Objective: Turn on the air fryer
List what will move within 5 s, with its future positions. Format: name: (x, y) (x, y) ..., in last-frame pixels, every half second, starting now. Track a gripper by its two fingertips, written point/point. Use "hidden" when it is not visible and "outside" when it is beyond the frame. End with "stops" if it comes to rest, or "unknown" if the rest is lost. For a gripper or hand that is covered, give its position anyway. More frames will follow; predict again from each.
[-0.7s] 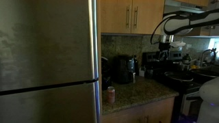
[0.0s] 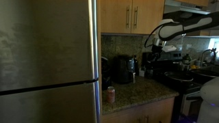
gripper: (155, 63)/(150, 65) (146, 65)/(141, 67) (143, 68)/(138, 70) (138, 72)/(133, 74) (135, 70)/(129, 71) (133, 70)/(128, 71) (133, 69)/(127, 70) (132, 68)/(126, 68) stops

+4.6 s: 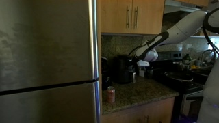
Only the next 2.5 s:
gripper: (132, 68)/(126, 68) (132, 68)/(126, 68) (134, 63)/(127, 63) (132, 67)/(126, 66) stops

